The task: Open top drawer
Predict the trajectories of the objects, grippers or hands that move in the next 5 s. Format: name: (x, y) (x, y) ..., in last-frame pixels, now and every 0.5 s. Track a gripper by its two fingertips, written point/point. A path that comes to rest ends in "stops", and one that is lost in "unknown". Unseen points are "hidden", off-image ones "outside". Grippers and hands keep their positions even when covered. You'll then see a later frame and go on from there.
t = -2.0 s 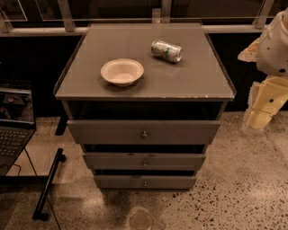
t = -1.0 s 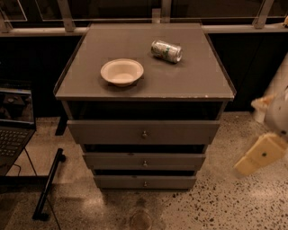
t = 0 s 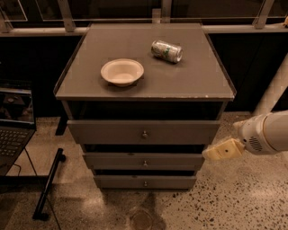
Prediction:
yellow-fingered robot gripper: (204, 155)/(234, 124) (211, 146)/(220, 135) (212, 143)/(213, 140) (205, 140)/(206, 137) (192, 128)/(193, 125) (183, 118)/(184, 115) (181, 116)/(183, 113) (179, 112)/(181, 109) (178, 111)/(180, 109) (178, 112)/(181, 110) (179, 115)/(181, 113)

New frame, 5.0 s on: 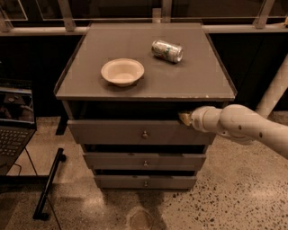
gray wooden drawer: (144, 109) (144, 110) (144, 113) (144, 115) (144, 116) (144, 118) (144, 118) (144, 118) (144, 118) (144, 120) (144, 122)
yellow-fingered robot gripper: (179, 115)/(181, 113) (179, 116)/(181, 114) (181, 119)/(184, 116) (186, 122)/(188, 119) (190, 126)/(192, 123) (189, 125)/(191, 123) (185, 121)/(188, 118) (185, 124)/(187, 121) (185, 125)/(187, 122) (187, 127)/(189, 124) (189, 129)/(190, 127)

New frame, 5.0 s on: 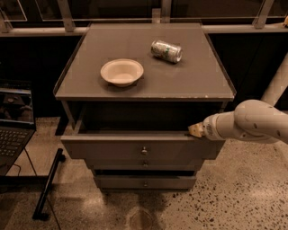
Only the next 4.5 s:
gray wooden drawer: (144, 122) (143, 123) (143, 127) (143, 131) (143, 136) (143, 142) (143, 145) stops
yellow-fingered robot gripper: (189, 129)/(190, 127) (190, 131)/(192, 128) (193, 135)/(194, 133) (195, 140)/(197, 137) (200, 146)/(201, 143) (204, 153)/(205, 150) (207, 157)/(208, 154) (205, 147)/(206, 145) (205, 144)/(206, 141) (200, 146)/(210, 140)

